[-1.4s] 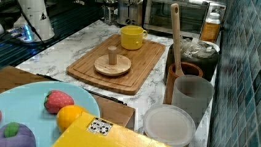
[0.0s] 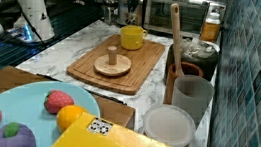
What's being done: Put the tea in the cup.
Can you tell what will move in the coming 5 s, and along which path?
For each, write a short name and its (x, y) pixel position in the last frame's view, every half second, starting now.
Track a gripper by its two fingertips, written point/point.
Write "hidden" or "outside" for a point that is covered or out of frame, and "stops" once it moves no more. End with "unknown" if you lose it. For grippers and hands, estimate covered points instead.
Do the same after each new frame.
black robot gripper: outside outside (126, 22)/(128, 22) (130, 22)/(132, 22) (127, 22)/(137, 22) (124, 22)/(141, 23) (124, 20)/(143, 22) stops

